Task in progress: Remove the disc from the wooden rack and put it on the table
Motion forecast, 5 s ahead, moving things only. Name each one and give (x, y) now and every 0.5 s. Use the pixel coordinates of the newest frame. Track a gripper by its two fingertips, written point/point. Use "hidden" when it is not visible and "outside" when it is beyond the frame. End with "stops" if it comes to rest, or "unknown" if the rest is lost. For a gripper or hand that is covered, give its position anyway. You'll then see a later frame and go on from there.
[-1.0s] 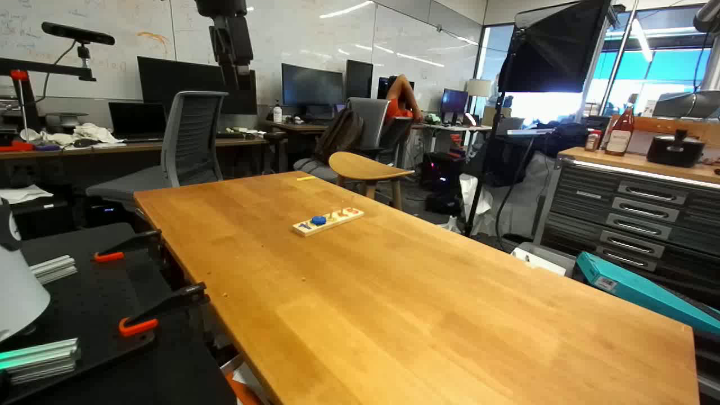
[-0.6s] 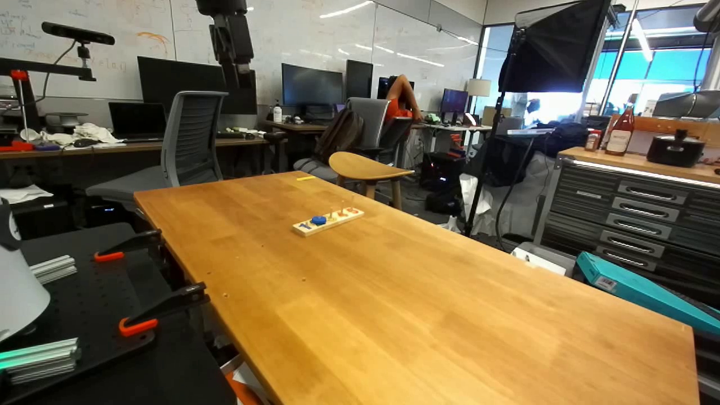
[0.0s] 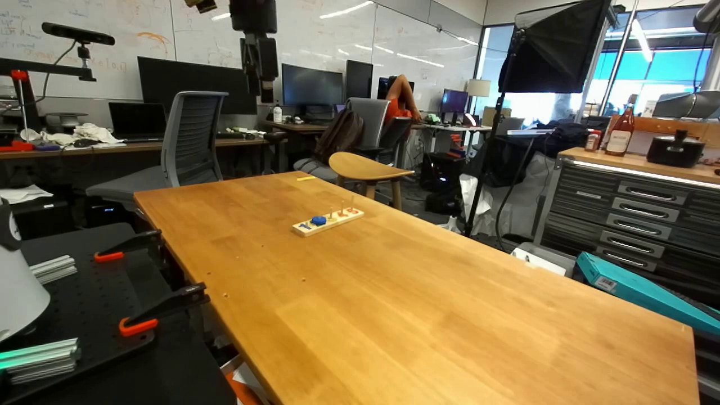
gripper: (268, 103)/(255, 97) (308, 144)/(296, 134) (319, 183)/(308, 173) (328, 187)/(316, 177) (324, 211)/(313, 199) (309, 223)/(300, 210) (318, 224)/(310, 210) (324, 226)/(316, 214) (326, 223)/(323, 217) (325, 225)/(318, 213) (316, 225)/(308, 213)

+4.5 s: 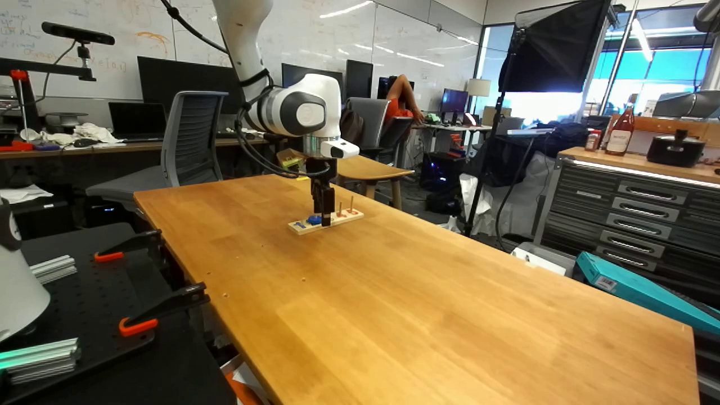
blue disc: (315, 219) (317, 219) (319, 219) (321, 219) (321, 219) (321, 219) (321, 219) (323, 219) (327, 210) (354, 206) (361, 242)
gripper: (326, 225)/(318, 214) (316, 225)/(309, 213) (313, 226)/(307, 216) (315, 223)/(310, 216) (318, 220)/(311, 209) (324, 218)/(317, 207) (325, 222)/(318, 212) (325, 223)/(321, 218) (327, 217)/(324, 212) (354, 208)/(351, 203) (364, 239)/(362, 230)

